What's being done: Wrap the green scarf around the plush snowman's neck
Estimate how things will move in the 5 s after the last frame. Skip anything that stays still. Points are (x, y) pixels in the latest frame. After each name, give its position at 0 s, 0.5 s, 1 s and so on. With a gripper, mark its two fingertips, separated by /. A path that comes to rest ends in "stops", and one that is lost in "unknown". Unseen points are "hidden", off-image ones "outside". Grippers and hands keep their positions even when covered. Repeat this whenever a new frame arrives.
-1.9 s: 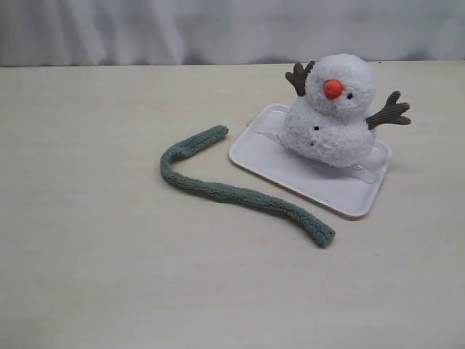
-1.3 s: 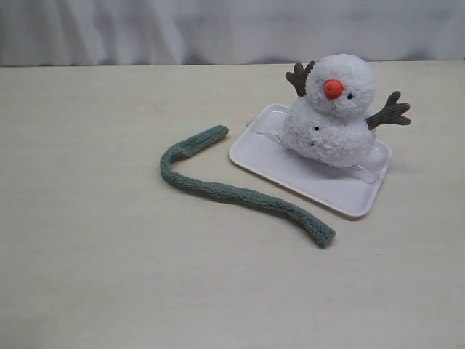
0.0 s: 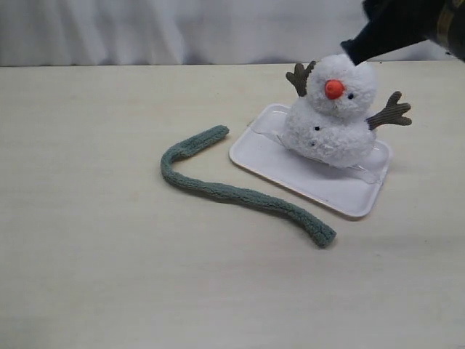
green scarf: (232, 188) (232, 188) (232, 188) (232, 188) (235, 188) (238, 167) (274, 134) (318, 100) (329, 101) (336, 104) (336, 108)
robot's right gripper: outside (261, 126)/(296, 105) (179, 187)/(215, 154) (207, 211)/(226, 176) (219, 199)/(221, 194) (226, 154)/(227, 151) (302, 40)/(305, 37) (348, 26)/(351, 23) (346, 52)/(349, 50) (374, 52)/(377, 50) (368, 73)/(373, 70)

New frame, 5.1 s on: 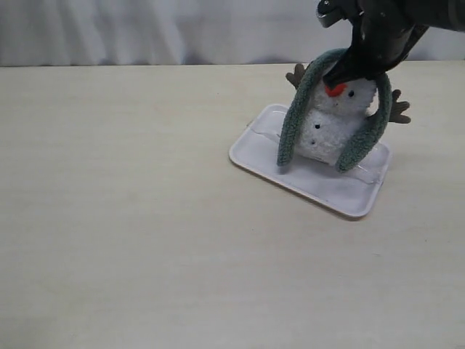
robot's right gripper: (365, 76)/(375, 70) (369, 85)/(402, 65) (360, 81)/(392, 61) (358, 72)/(391, 53) (356, 70)/(390, 57) (343, 80)/(375, 75) (346, 76)/(372, 81) (356, 62)/(382, 65) (335, 56)/(356, 44) (350, 59)/(360, 53) (374, 50)/(377, 48)

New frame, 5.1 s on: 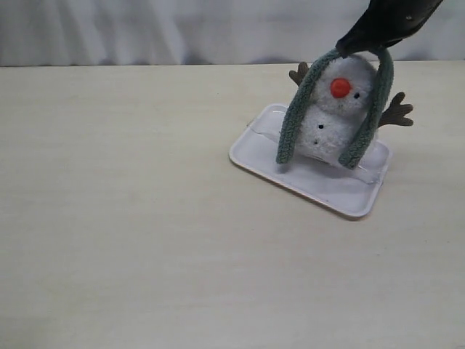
green scarf: (336, 103) (334, 106) (333, 110) (336, 110) (336, 111) stops
robot's right gripper: (373, 46)/(376, 44) (379, 67)/(381, 65) (369, 73)/(377, 69) (366, 35)/(398, 21) (342, 51)/(344, 50) (351, 56)/(354, 55) (334, 95)/(336, 94) (334, 78)/(336, 76) (347, 55)/(370, 39) (356, 60)/(361, 56) (368, 66)/(370, 64)

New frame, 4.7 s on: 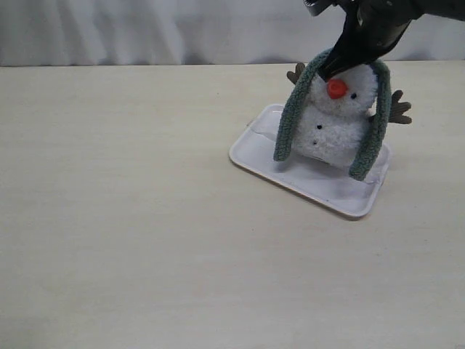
white plush snowman: (336, 113) (334, 112) (328, 113) (333, 112) (332, 113) (328, 115) (330, 114) (333, 113) (333, 113) (334, 122) (334, 124)
robot's right gripper: (358, 56)/(360, 54) (367, 74)/(370, 72) (357, 83)/(359, 81) (356, 51)/(359, 50) (362, 72)/(364, 71) (357, 93)/(359, 92) (366, 71)/(369, 70) (334, 68)/(362, 56) (348, 68)/(351, 67) (344, 102)/(347, 100) (343, 106)/(345, 104)

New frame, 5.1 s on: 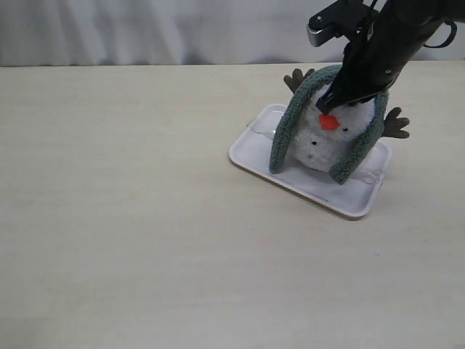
green scarf: (330, 121) (330, 121) (330, 121) (330, 121) (328, 121) (326, 120) (324, 122) (322, 126) (321, 129) (321, 131) (323, 141)
robot's left gripper: outside outside (71, 83)/(71, 83) (235, 102)/(247, 119) (288, 102)/(303, 123) (305, 89)/(305, 90) (272, 129)/(272, 129) (299, 117)/(300, 118) (298, 120)/(298, 121) (296, 122)/(296, 123) (303, 116)/(303, 116)
robot's right gripper: (343, 106)/(345, 104) (342, 105)/(345, 103) (342, 105)/(345, 103) (342, 105)/(344, 103) (341, 104)/(344, 103) (341, 105)/(343, 103) (340, 105)/(343, 103) (360, 99)/(395, 84) (352, 159)/(387, 153) (354, 165)/(359, 164) (351, 189)/(354, 189)

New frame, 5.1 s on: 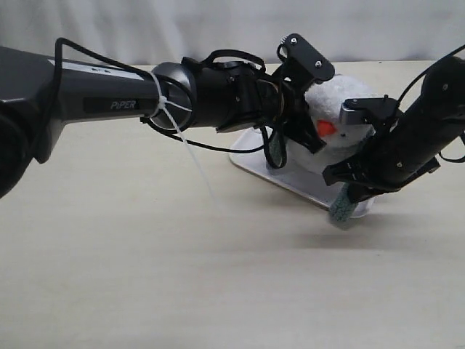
white plush snowman: (334, 125) (331, 127) (329, 128) (328, 129) (328, 128) (328, 128) (325, 134) (326, 135) (324, 138) (328, 132) (333, 124)
robot's left gripper: (304, 112)/(304, 112) (286, 113)/(286, 114) (273, 120)/(290, 142) (256, 136)/(275, 165) (237, 124)/(260, 149) (263, 142)/(272, 152) (284, 178)/(284, 179) (296, 173)/(310, 191) (261, 149)/(281, 169) (283, 126)/(308, 139) (281, 122)/(308, 135)
robot's right gripper: (350, 198)/(353, 198) (349, 198)/(352, 197) (349, 197)/(352, 196) (349, 197)/(352, 196) (346, 195)/(349, 195) (345, 194)/(347, 193) (337, 179)/(339, 178) (326, 185)/(350, 183) (324, 174)/(355, 171) (344, 193)/(377, 187) (344, 102)/(380, 97)

